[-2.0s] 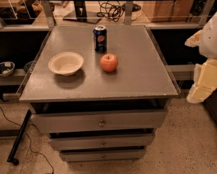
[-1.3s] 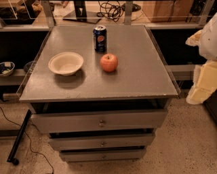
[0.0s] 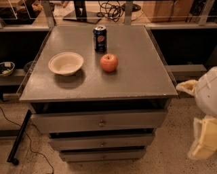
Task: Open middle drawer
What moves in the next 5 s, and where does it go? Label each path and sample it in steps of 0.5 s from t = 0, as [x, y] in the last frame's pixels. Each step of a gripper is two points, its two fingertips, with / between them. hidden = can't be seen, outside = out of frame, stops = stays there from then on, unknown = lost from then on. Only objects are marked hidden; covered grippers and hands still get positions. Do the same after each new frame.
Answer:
robot gripper: [177, 87]/[191, 157] [174, 92]/[188, 160] [170, 101]/[184, 165] [165, 114]/[181, 172] [160, 123]/[173, 173] [154, 132]/[164, 173] [148, 140]/[154, 173] [146, 142]/[150, 173] [142, 141]/[144, 173] [135, 140]/[136, 173] [132, 142]/[132, 173]

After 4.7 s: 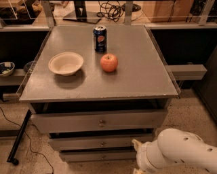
robot gripper: [133, 141]/[133, 173] [132, 142]/[131, 173] [130, 142]/[128, 173] [127, 142]/[124, 173] [125, 142]/[121, 173] [124, 140]/[119, 173] [124, 138]/[118, 173] [124, 137]/[117, 172] [124, 133]/[116, 168] [123, 131]/[115, 164] [123, 131]/[115, 164]

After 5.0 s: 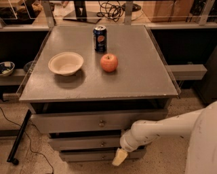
robot gripper: [123, 131]/[115, 164] [123, 132]/[115, 167] [123, 133]/[116, 169] [124, 135]/[117, 172] [124, 138]/[120, 173] [127, 147]/[126, 173] [131, 153]/[134, 173] [132, 151]/[135, 173] [128, 146]/[129, 173] [124, 140]/[123, 173] [121, 137]/[120, 173]

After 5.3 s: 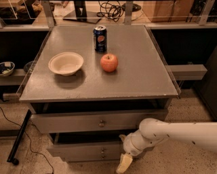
robot gripper: [120, 136]/[118, 172] [121, 137]/[120, 173] [122, 138]/[121, 173] [122, 138]/[122, 173] [123, 140]/[124, 173] [127, 147]/[132, 173] [128, 148]/[134, 173] [126, 144]/[129, 173] [124, 140]/[125, 173] [122, 140]/[123, 173] [120, 140]/[122, 173]

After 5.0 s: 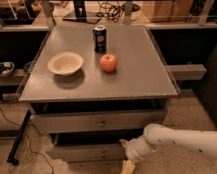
robot gripper: [120, 140]/[122, 173] [116, 140]/[119, 173] [115, 141]/[116, 173] [115, 141]/[114, 171] [114, 142]/[113, 161] [114, 147]/[113, 159] [113, 148]/[114, 158] [113, 149]/[114, 156] stops

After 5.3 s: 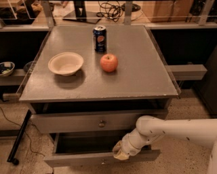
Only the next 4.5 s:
robot gripper: [113, 151]/[114, 156] [113, 151]/[114, 155] [113, 151]/[114, 154] [113, 151]/[115, 154] [113, 150]/[115, 154] [113, 149]/[115, 160] [115, 145]/[118, 167] [117, 139]/[121, 171] [123, 144]/[130, 173] [127, 148]/[134, 173]

